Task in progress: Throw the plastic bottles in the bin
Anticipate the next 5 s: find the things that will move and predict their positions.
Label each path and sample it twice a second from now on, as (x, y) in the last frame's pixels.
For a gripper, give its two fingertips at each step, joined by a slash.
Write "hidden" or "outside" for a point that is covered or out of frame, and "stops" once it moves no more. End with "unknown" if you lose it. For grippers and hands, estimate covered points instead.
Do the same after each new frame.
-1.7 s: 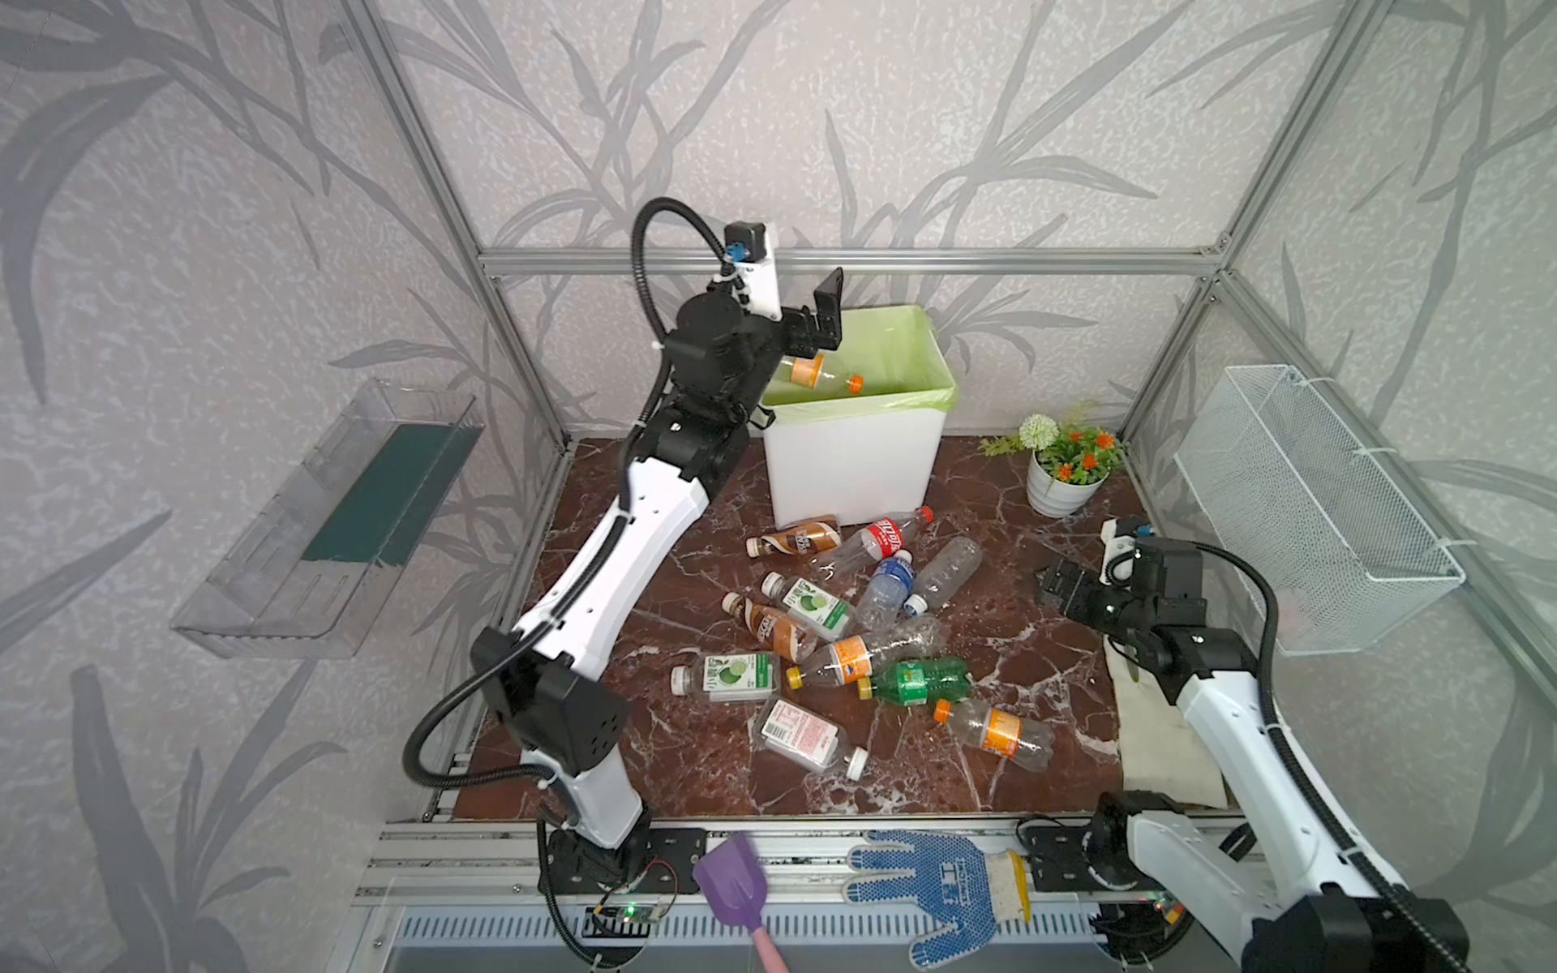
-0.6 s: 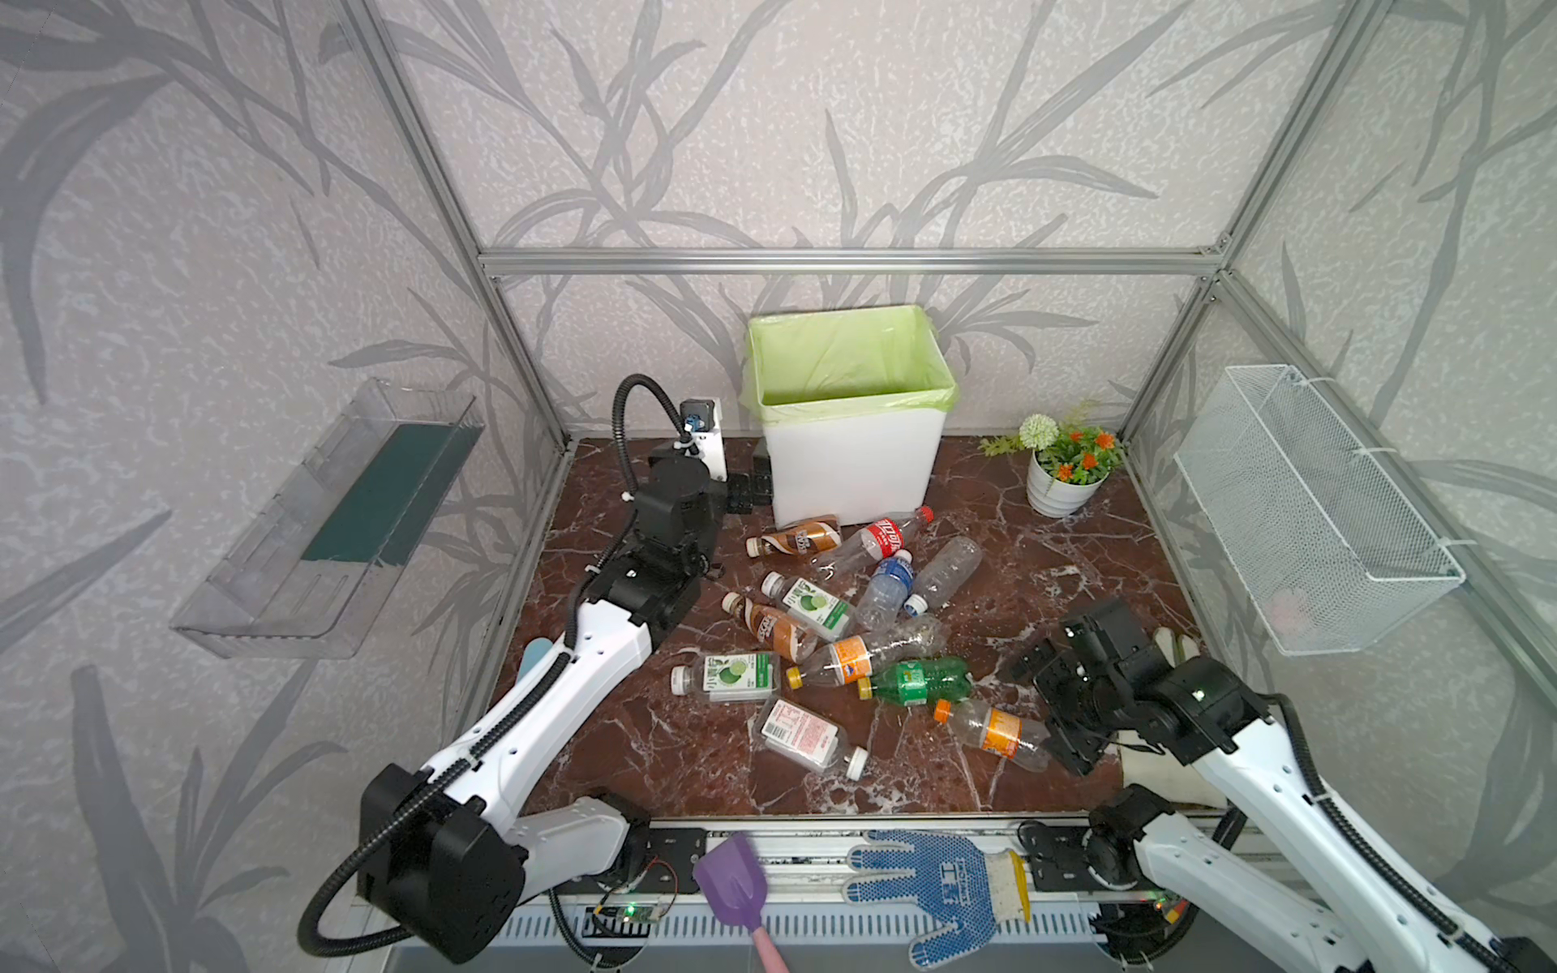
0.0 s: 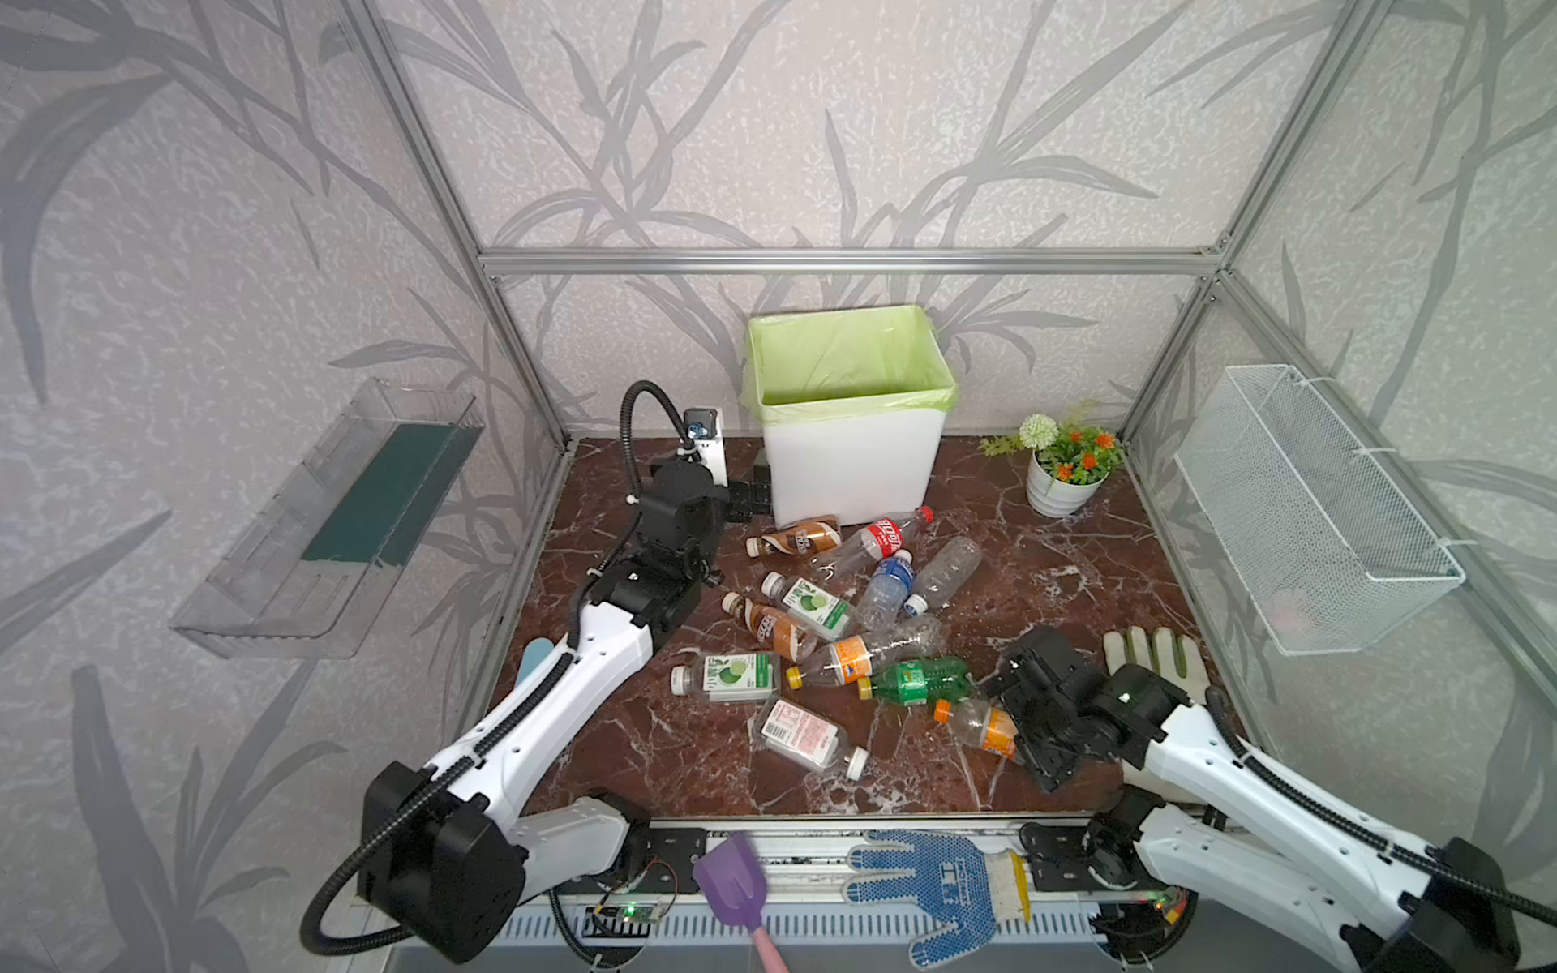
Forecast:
orange-capped clear bottle: (997, 730) (997, 714) (995, 695) (1032, 429) hidden hidden hidden hidden hidden hidden hidden
square bottle with pink-white label: (808, 739) (808, 739) (808, 739) (808, 739) (808, 739) (808, 739) (808, 739) (808, 739) (808, 739) (808, 739) (795, 695)
left gripper: (769, 465)/(764, 486) (769, 470)/(764, 492) (758, 483)/(755, 505) (709, 523)/(720, 554) (686, 548)/(703, 584) (681, 561)/(700, 600) (676, 574)/(696, 615) (710, 594)/(725, 627) (674, 577)/(691, 611) stops
right gripper: (1000, 693)/(1012, 754) (1000, 683)/(1019, 737) (993, 668)/(1017, 717) (1027, 401)/(1051, 455) (1022, 296)/(1044, 354) (989, 311)/(1009, 371) (956, 326)/(973, 389) (894, 522)/(909, 565) (795, 705)/(786, 739) (806, 719)/(787, 760) (800, 681)/(782, 724)

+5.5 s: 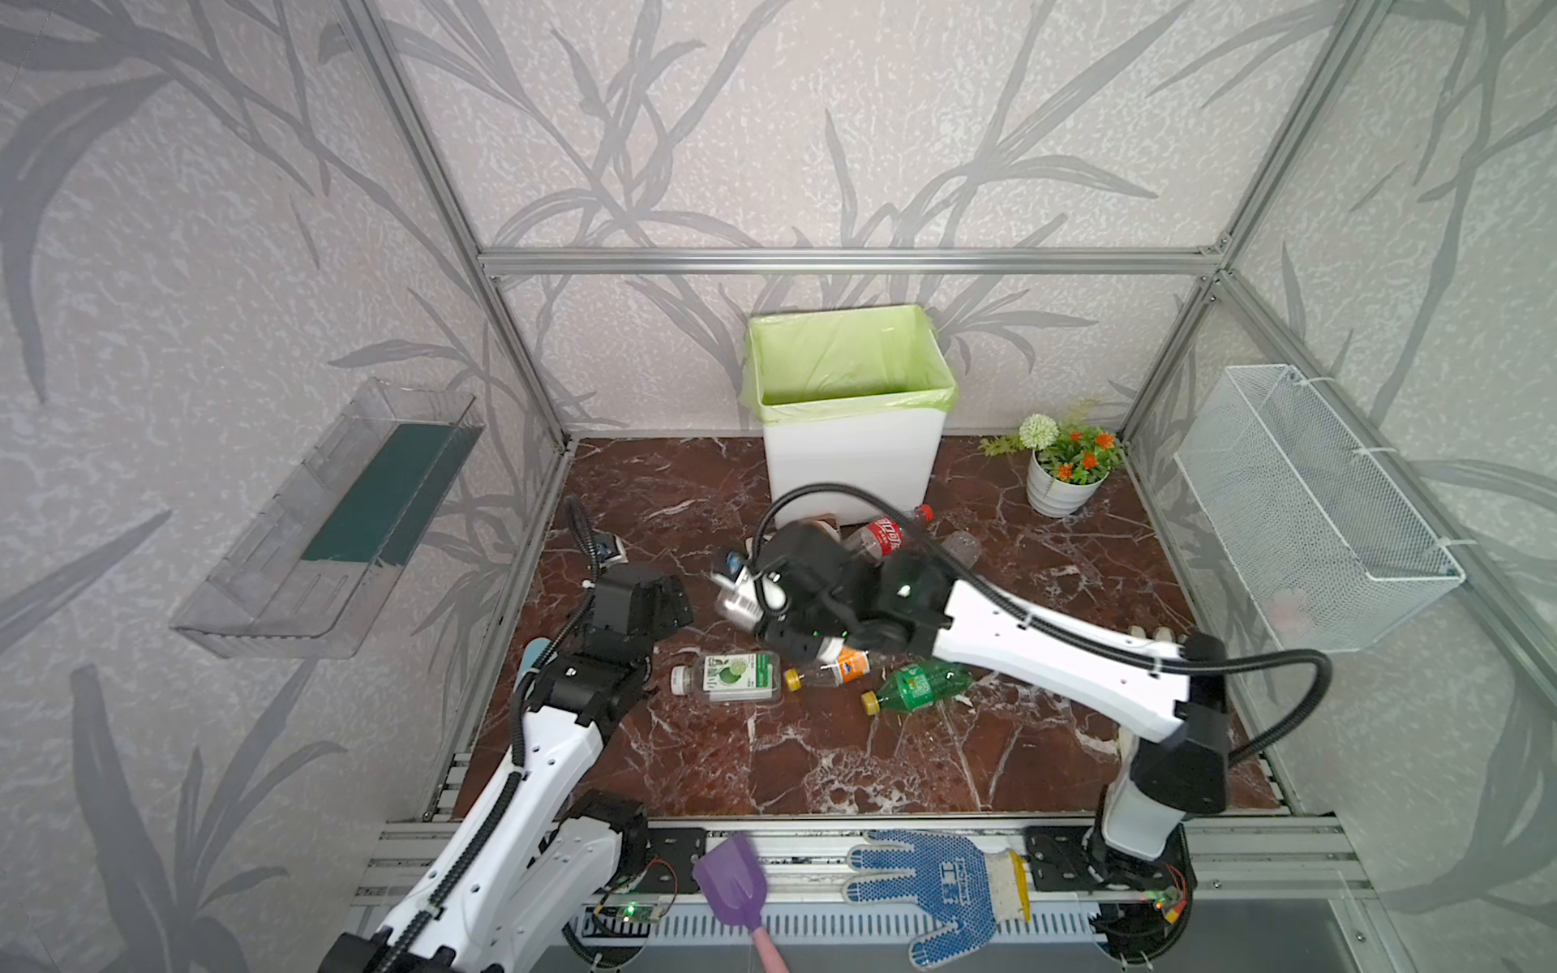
square bottle with pink-white label: (774, 620) (848, 352) hidden hidden hidden hidden hidden hidden hidden hidden hidden
square bottle with lime label: (730, 676) (730, 676) (730, 676) (730, 676) (730, 677) (730, 678) (730, 684) (732, 690) (730, 648) (712, 478) (752, 342)
left gripper: (679, 577)/(693, 615) (717, 587)/(721, 622) (747, 607)/(745, 638) (759, 651)/(750, 692) (759, 671)/(751, 721) (755, 671)/(750, 722) (753, 670)/(752, 715) (751, 671)/(754, 708) (734, 633)/(744, 672) (698, 476)/(731, 508) (748, 319)/(779, 338)
right gripper: (783, 608)/(771, 649) (848, 358)/(853, 396) (863, 307)/(885, 355) (949, 389)/(959, 435) (1010, 453)/(1011, 494) (1030, 491)/(1022, 530) (1037, 503)/(1027, 540) (1041, 508)/(1031, 544) stops

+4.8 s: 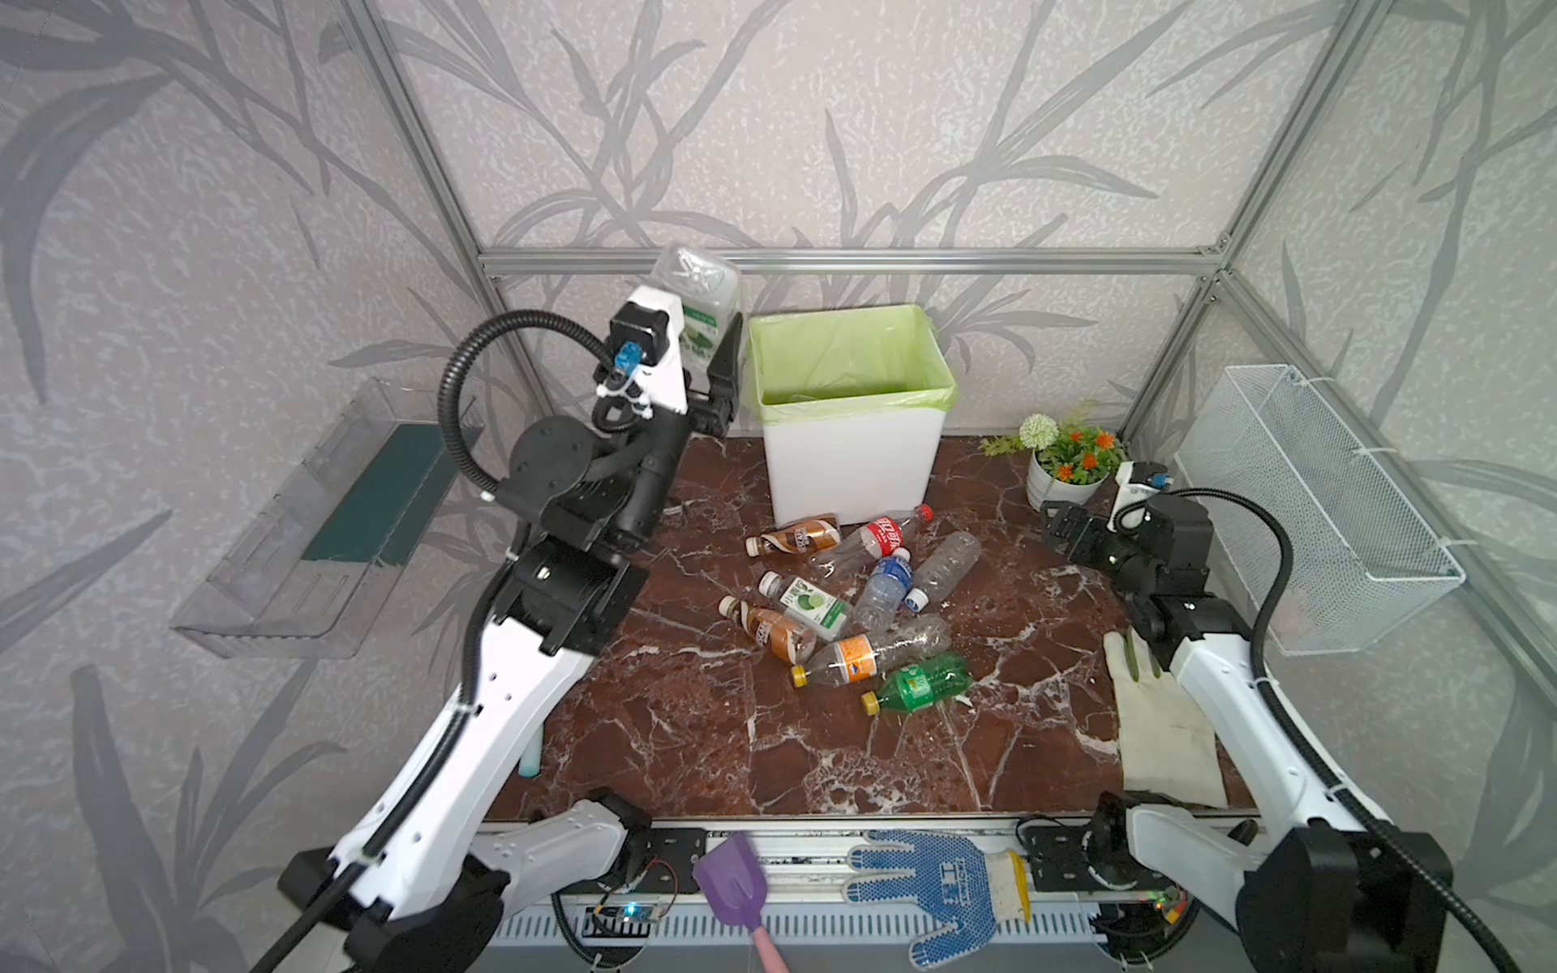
square bottle with lime label: (693, 309) (839, 392) hidden hidden hidden hidden hidden hidden hidden hidden hidden
clear unlabelled bottle: (944, 569) (944, 569) (944, 569) (944, 569) (944, 569) (946, 569) (1010, 411) (972, 277) hidden (847, 392) (847, 392)
left gripper: (681, 316)/(737, 319) (849, 324)/(842, 367) (791, 333)/(771, 375) (733, 498)/(733, 533) (710, 550)/(717, 586) (706, 555)/(713, 591) (702, 557)/(713, 593) (705, 561)/(719, 599) (725, 567)/(735, 606) (787, 577)/(784, 616) (919, 644)/(899, 673)
right gripper: (1048, 504)/(1041, 540) (1046, 504)/(1041, 542) (1041, 528)/(1032, 562) (988, 526)/(980, 560) (949, 534)/(969, 574) (948, 544)/(970, 579) (1000, 389)/(1022, 441) (952, 263)/(972, 323) (897, 355)/(903, 397) (993, 484)/(988, 520) (1063, 557)/(1051, 588)

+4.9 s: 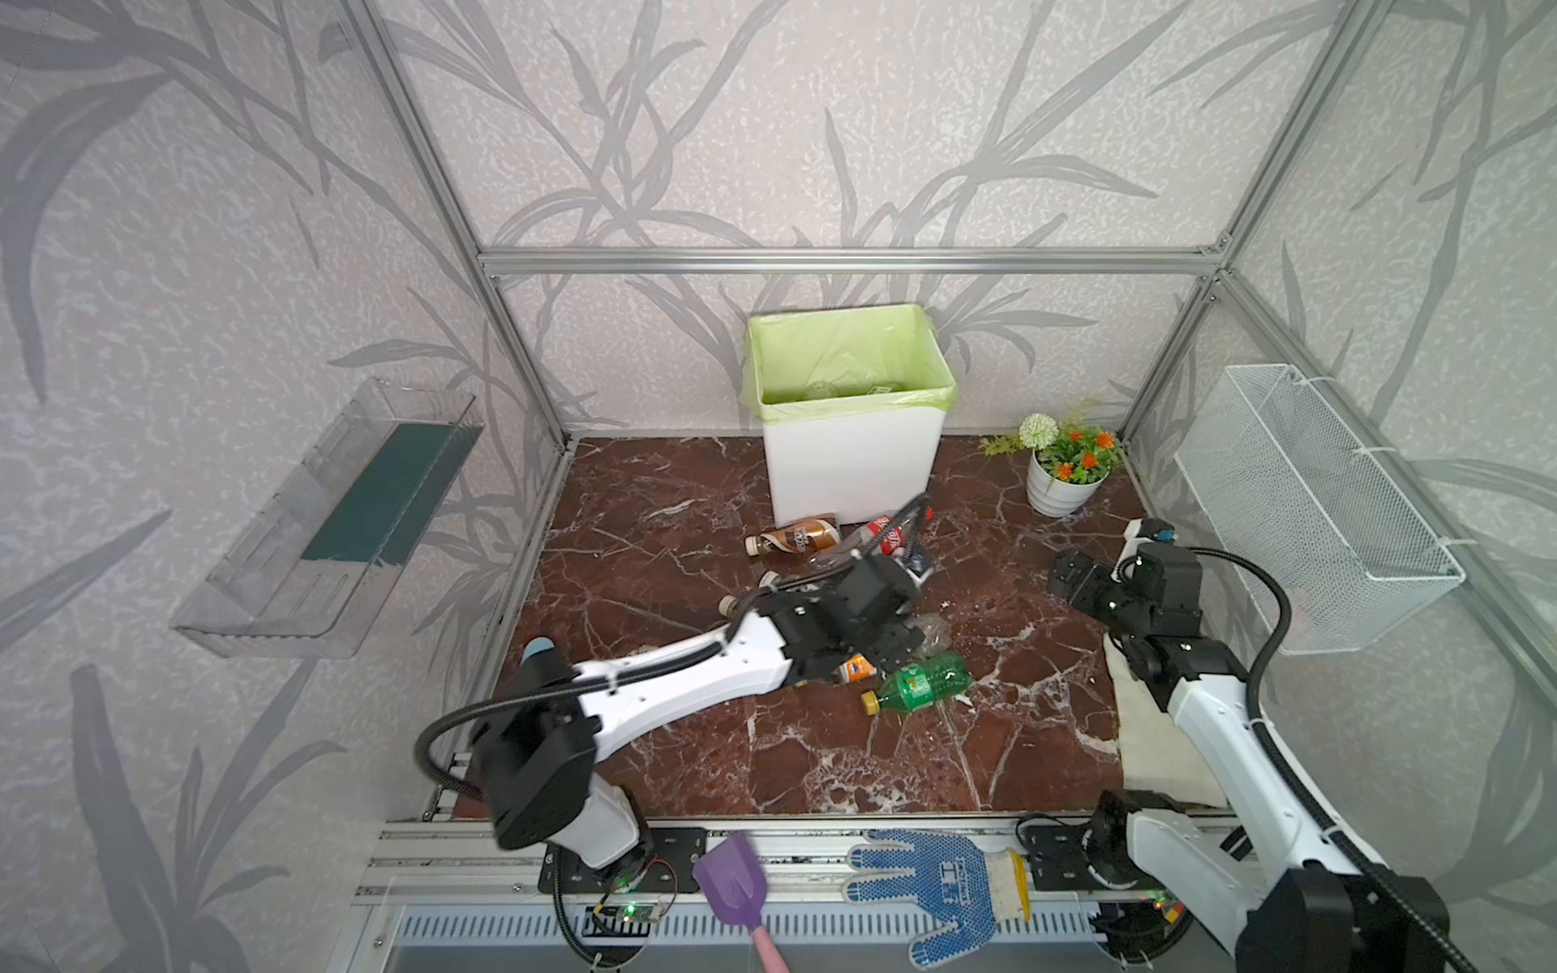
green soda bottle: (920, 684) (920, 684) (922, 691) hidden (820, 263) hidden hidden hidden hidden hidden hidden
left gripper: (917, 637)/(890, 664) (927, 670)/(935, 709) (929, 678)/(942, 720) (918, 603)/(934, 632) (843, 378)/(870, 388) (843, 306)/(844, 324) (826, 394)/(813, 426) (760, 508)/(758, 543) (747, 537)/(747, 574) stops
right gripper: (1063, 555)/(1051, 586) (1063, 565)/(1053, 594) (1063, 565)/(1053, 596) (1061, 564)/(1051, 596) (1057, 561)/(1048, 591) (1056, 559)/(1046, 589) (1014, 575)/(1016, 615) (943, 601)/(966, 658) (902, 614)/(930, 675) stops

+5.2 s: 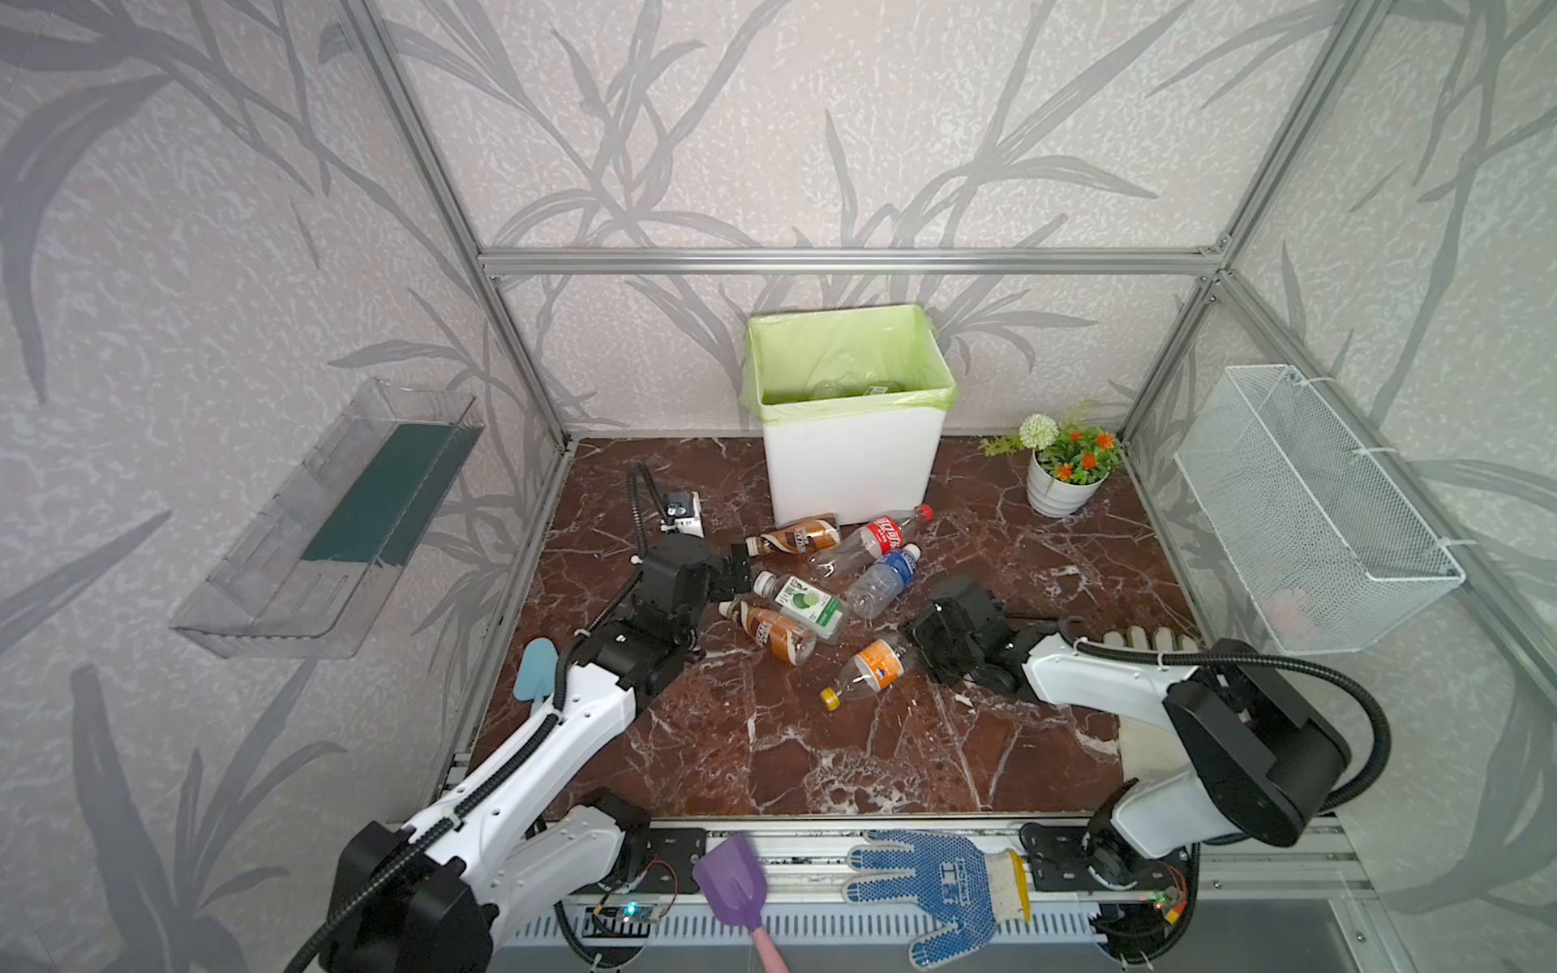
yellow-capped bottle with orange label: (893, 654) (934, 540) (903, 444) (880, 369) stops
left gripper: (744, 542)/(747, 579) (744, 542)/(747, 581) (750, 551)/(755, 588) (756, 557)/(763, 594) (790, 555)/(790, 595) (878, 559)/(876, 594) (880, 564)/(907, 586) (883, 572)/(912, 594) (889, 578)/(919, 599) (894, 582)/(925, 602) (897, 565)/(927, 588)
right gripper: (910, 623)/(932, 669) (946, 508)/(966, 550) (934, 384)/(950, 434) (942, 282)/(951, 338) (1023, 317)/(1017, 368) (1066, 494)/(1050, 526) (1075, 549)/(1061, 582) (1066, 552)/(1053, 583) (1058, 555)/(1046, 584) stops

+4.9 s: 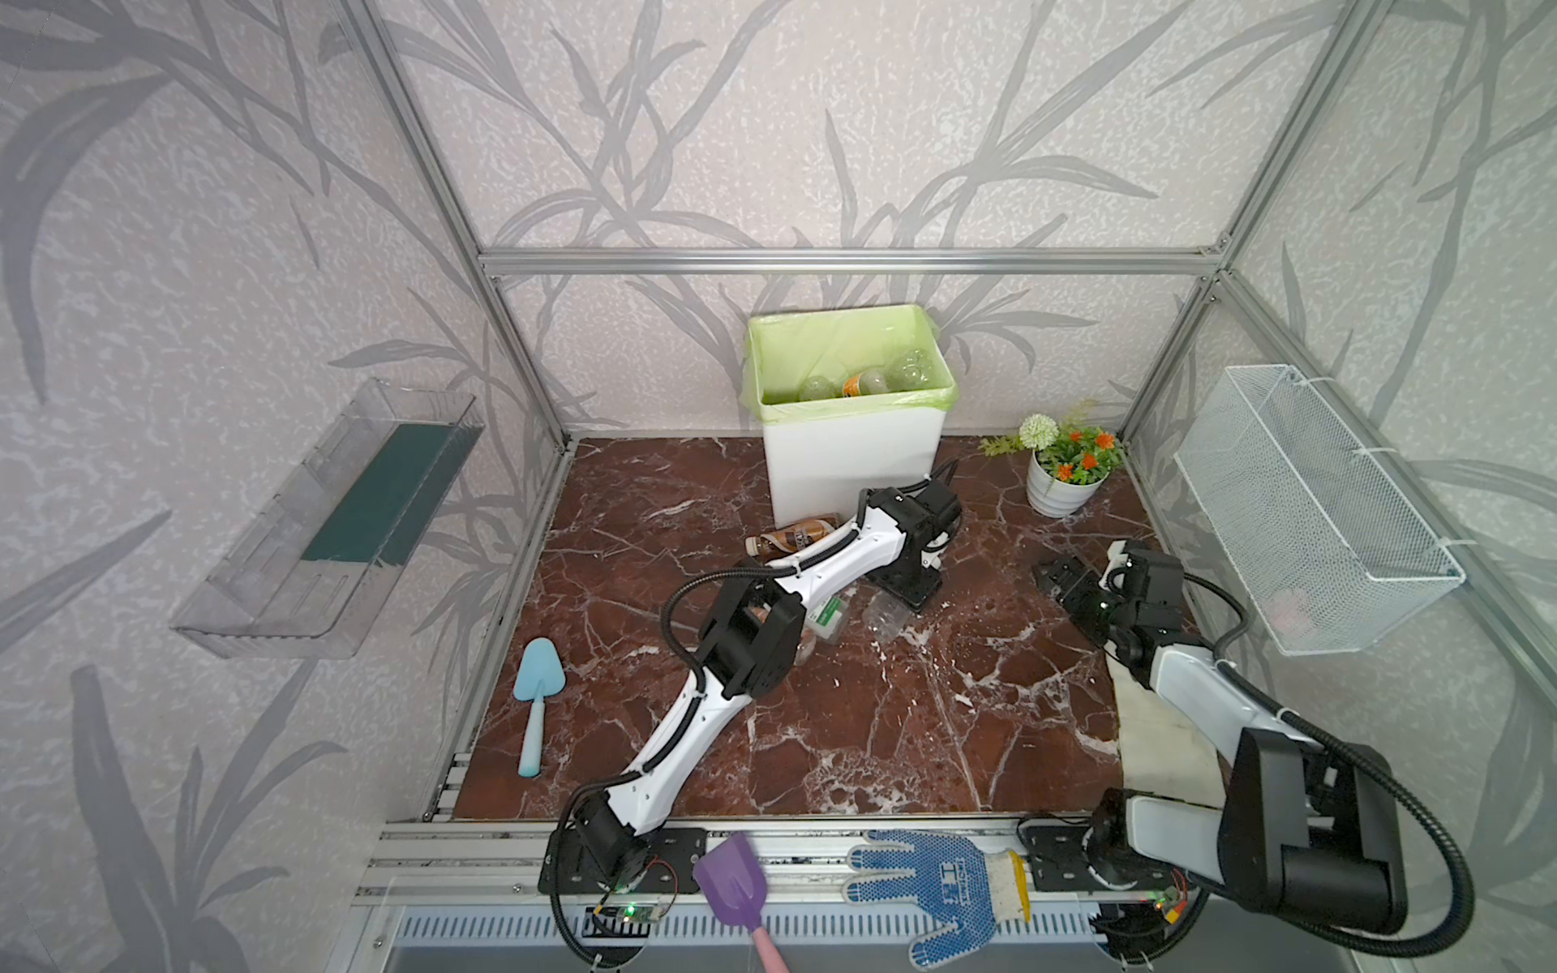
blue-label water bottle: (900, 598) (934, 504) (822, 282) (817, 357) (810, 389) stops
red-label cola bottle: hidden (871, 545) (871, 545) (871, 545) (871, 545) (871, 545) (871, 545) (871, 547) (905, 509) (1098, 297) (842, 333)
left gripper: (890, 584)/(922, 606) (925, 489)/(949, 516) (805, 304)/(839, 306) (826, 346)/(825, 376) (805, 455)/(798, 491) (759, 555)/(757, 591) (754, 567)/(754, 606) (754, 567)/(754, 606) (750, 565)/(752, 603) (749, 564)/(759, 603) (757, 567)/(769, 606)
right gripper: (1048, 557)/(1036, 584) (1048, 557)/(1034, 584) (1051, 552)/(1036, 581) (1048, 545)/(1033, 574) (990, 530)/(983, 559) (903, 516)/(920, 567) (885, 511)/(905, 559) (888, 518)/(905, 557) (917, 484)/(937, 523) (1106, 273)/(1102, 310) (854, 304)/(871, 350)

